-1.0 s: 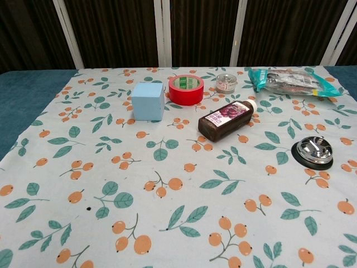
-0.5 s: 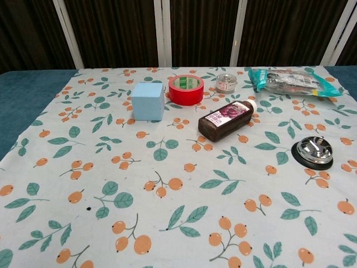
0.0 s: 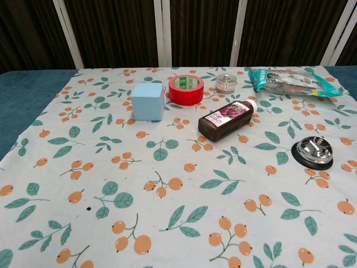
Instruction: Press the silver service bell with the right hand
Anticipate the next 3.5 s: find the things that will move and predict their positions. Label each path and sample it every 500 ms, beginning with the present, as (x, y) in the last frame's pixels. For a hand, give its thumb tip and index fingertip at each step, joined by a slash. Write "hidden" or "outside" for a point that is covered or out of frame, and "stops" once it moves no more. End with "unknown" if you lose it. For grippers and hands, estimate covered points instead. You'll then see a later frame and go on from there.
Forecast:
right robot hand: outside (356, 112)/(348, 85) (329, 125)/(306, 101) (312, 136)/(284, 114) (306, 146)/(279, 124) (306, 131)/(279, 107) (324, 100)/(291, 73) outside

